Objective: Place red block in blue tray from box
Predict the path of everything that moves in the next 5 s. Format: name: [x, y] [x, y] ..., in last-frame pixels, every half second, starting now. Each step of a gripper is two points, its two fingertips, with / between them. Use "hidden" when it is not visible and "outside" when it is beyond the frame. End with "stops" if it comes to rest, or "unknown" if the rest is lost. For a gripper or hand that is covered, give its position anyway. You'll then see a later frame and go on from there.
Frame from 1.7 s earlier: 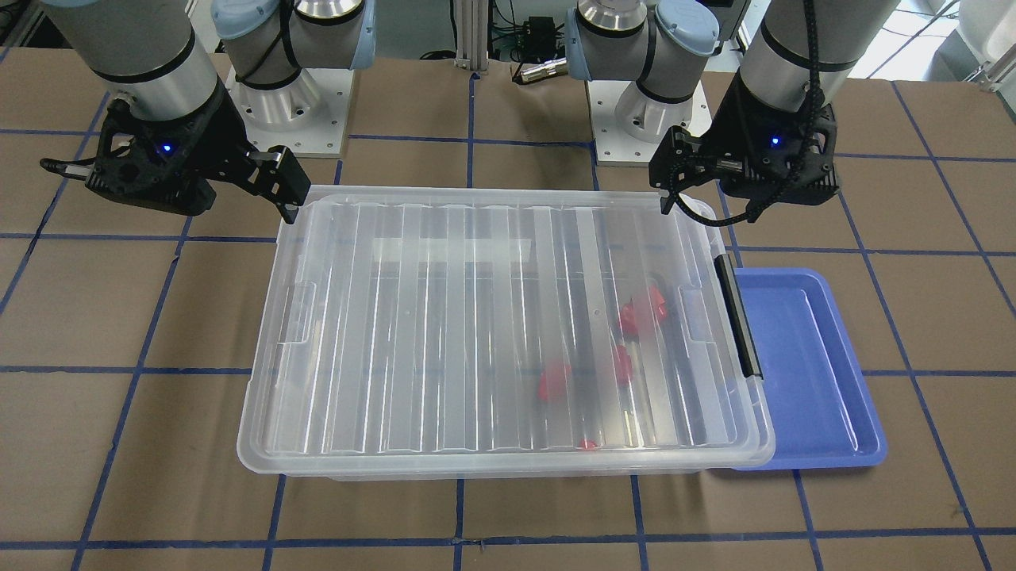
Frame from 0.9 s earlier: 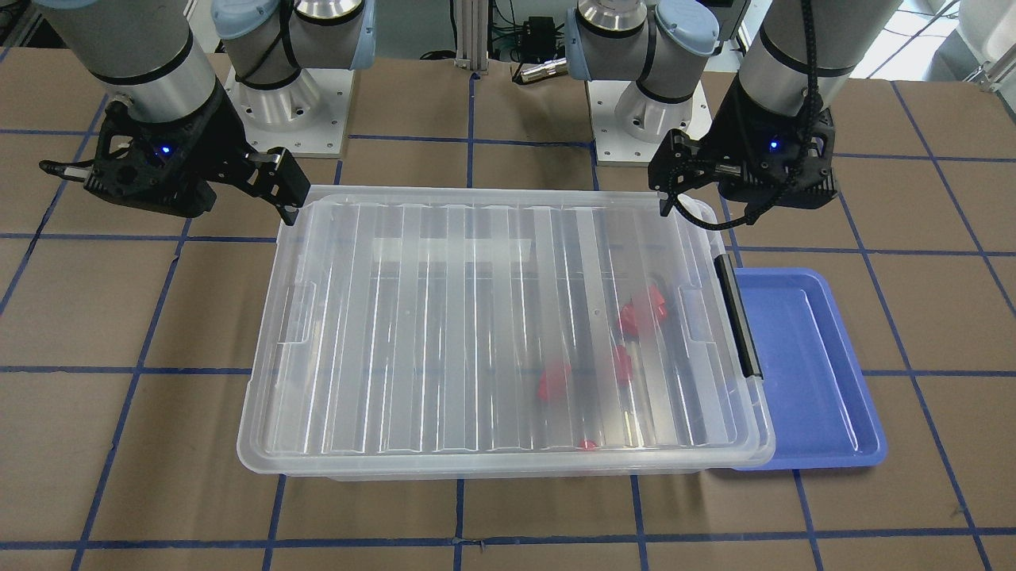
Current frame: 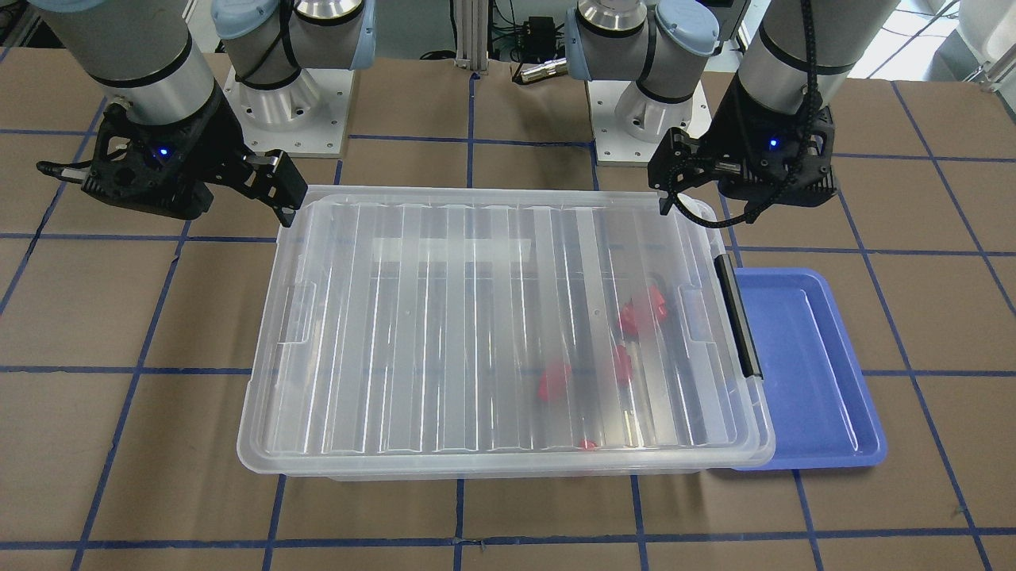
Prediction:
robot's right gripper: [288, 220]/[212, 206] [287, 220]/[212, 206] [287, 220]/[212, 206] [287, 220]/[212, 205] [287, 219]/[212, 205] [283, 220]/[208, 206] [232, 229]/[152, 207] [213, 234]/[131, 209] [246, 232]/[167, 213] stops

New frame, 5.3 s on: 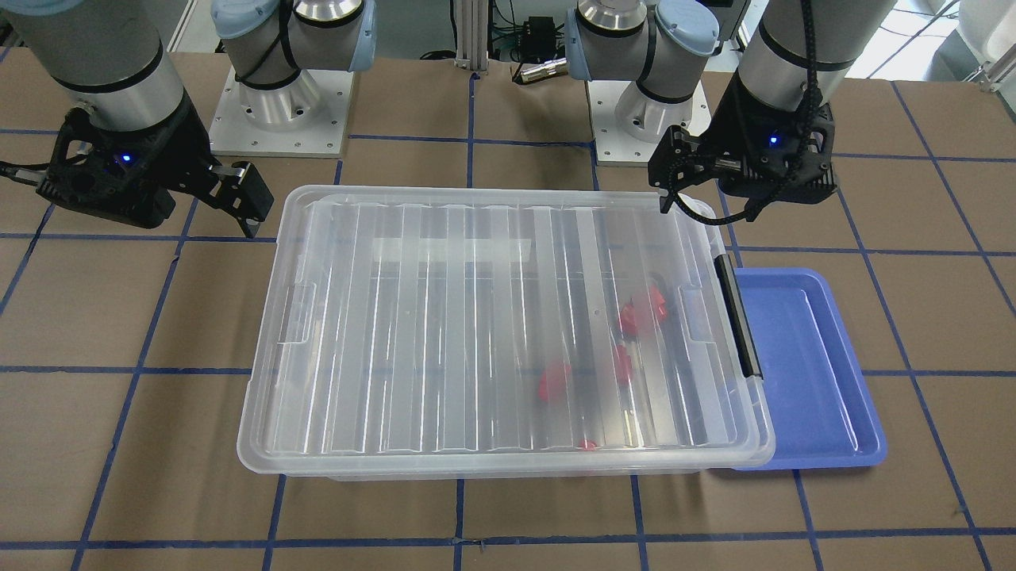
robot's left gripper: [744, 215]/[666, 208] [743, 216]/[666, 209] [743, 216]/[666, 209] [744, 216]/[666, 209] [744, 217]/[666, 210] [747, 221]/[669, 213] [768, 227]/[687, 221] [776, 224]/[695, 218] [769, 226]/[689, 220] stops
robot's right gripper: [252, 231]/[174, 212] [254, 234]/[177, 216] [259, 250]/[183, 233] [259, 249]/[182, 232] [257, 251]/[180, 234] [254, 255]/[179, 237] [263, 277]/[189, 259] [265, 285]/[192, 268] [268, 289]/[195, 272] [272, 301]/[200, 285] [272, 303]/[200, 287]

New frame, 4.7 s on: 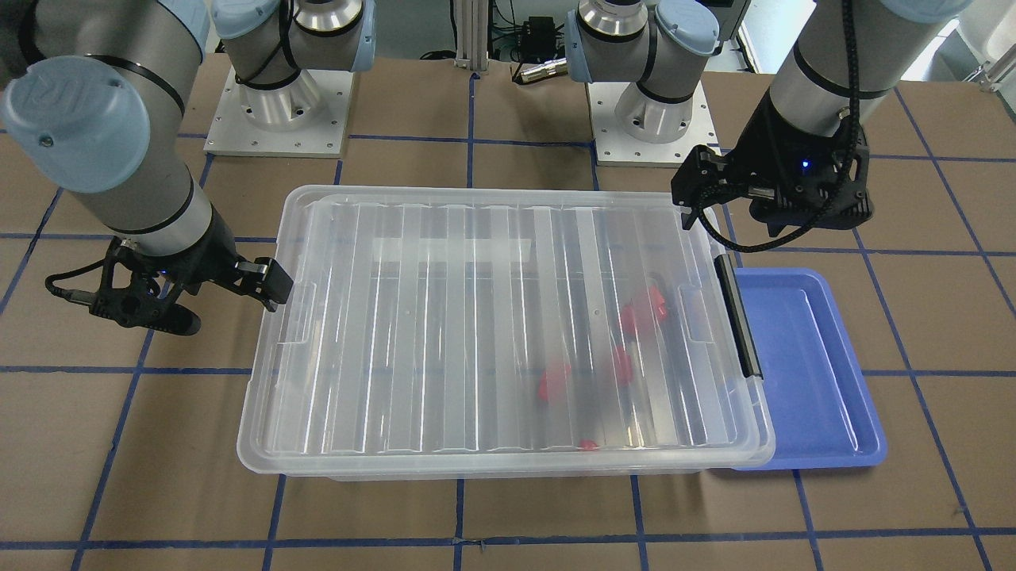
clear plastic box lid: [502, 324] [502, 324] [502, 324] [502, 324] [502, 324] [502, 324] [485, 324] [454, 323] [408, 322] [363, 321] [332, 319]
robot's left gripper: [767, 229]/[688, 223] [765, 231]/[687, 225] [764, 233]/[686, 226] [763, 236]/[685, 230] [763, 237]/[685, 231] [762, 238]/[685, 232] [762, 238]/[684, 232] [759, 243]/[682, 238] [737, 284]/[664, 279] [709, 303]/[640, 297] [692, 316]/[627, 310]
robot's right gripper: [273, 303]/[201, 287] [271, 302]/[199, 287] [273, 303]/[202, 288] [278, 306]/[208, 291] [284, 304]/[216, 290] [283, 305]/[215, 290] [273, 304]/[203, 294] [234, 305]/[163, 297] [178, 302]/[106, 298] [138, 298]/[65, 299] [110, 293]/[35, 297]

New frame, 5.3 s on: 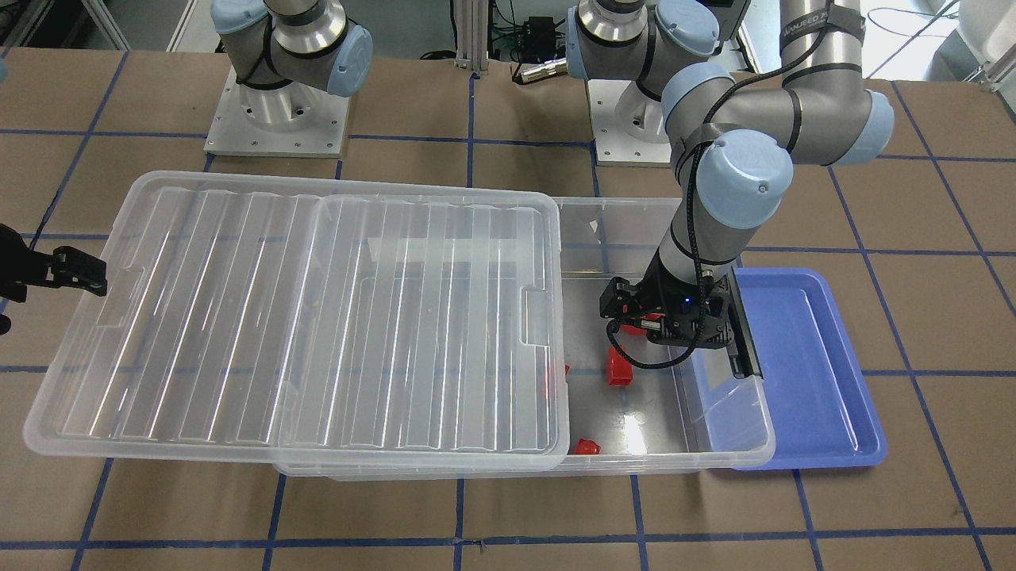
red block: [621, 366] [621, 366] [621, 366] [622, 367] [626, 367] [650, 334] [674, 302] [703, 296] [735, 321] [768, 346] [789, 363]
robot's left gripper: [681, 331]/[618, 326] [662, 345]/[604, 342] [646, 363]/[590, 360] [643, 375]/[591, 372] [630, 378]/[610, 377] [644, 365]/[622, 365] [668, 315]/[644, 315] [745, 287]/[720, 286] [824, 333]/[802, 332] [821, 359]/[800, 358] [829, 362]/[799, 360]
robot's right gripper: [101, 289]/[26, 294] [96, 284]/[20, 289] [88, 272]/[9, 275] [77, 249]/outside [79, 234]/outside [77, 232]/outside [74, 229]/outside [74, 230]/outside [76, 234]/outside [61, 245]/outside [47, 260]/outside

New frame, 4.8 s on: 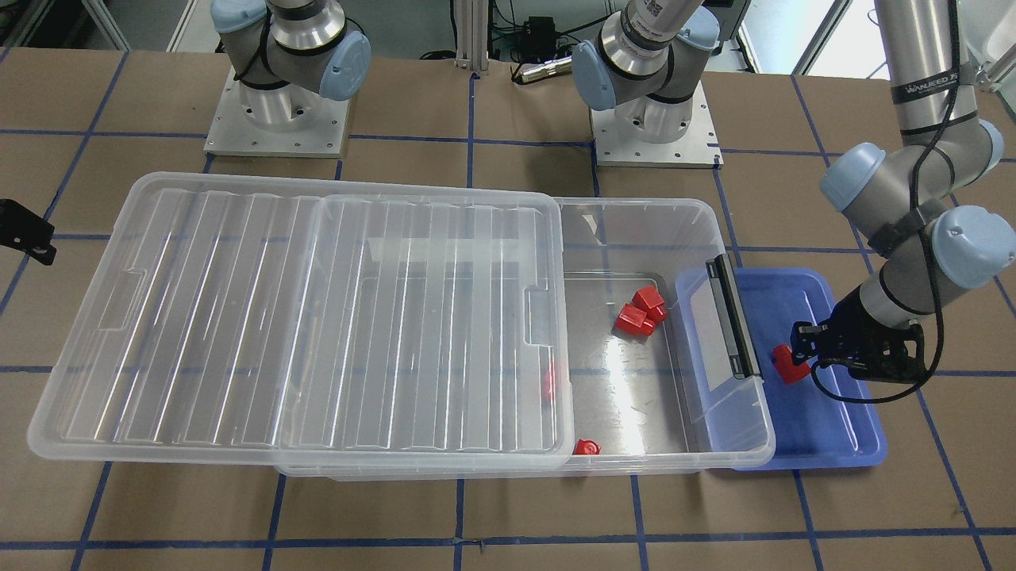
clear plastic box lid: [324, 319] [324, 319] [324, 319] [324, 319] [330, 319] [343, 319] [384, 321] [424, 323] [445, 324] [464, 324] [481, 324]
robot's left gripper: [819, 363]/[796, 361] [864, 346]/[804, 340] [823, 290]/[750, 278] [740, 221]/[660, 203] [752, 186]/[672, 171] [759, 183]/[679, 170] [763, 195]/[681, 186] stops
robot's right gripper: [47, 257]/outside [42, 266]/outside [54, 273]/outside [70, 277]/outside [92, 278]/[22, 275] [112, 280]/[41, 279] [151, 286]/[80, 286] [191, 290]/[121, 288] [237, 292]/[167, 287] [252, 291]/[183, 286] [254, 293]/[186, 288]

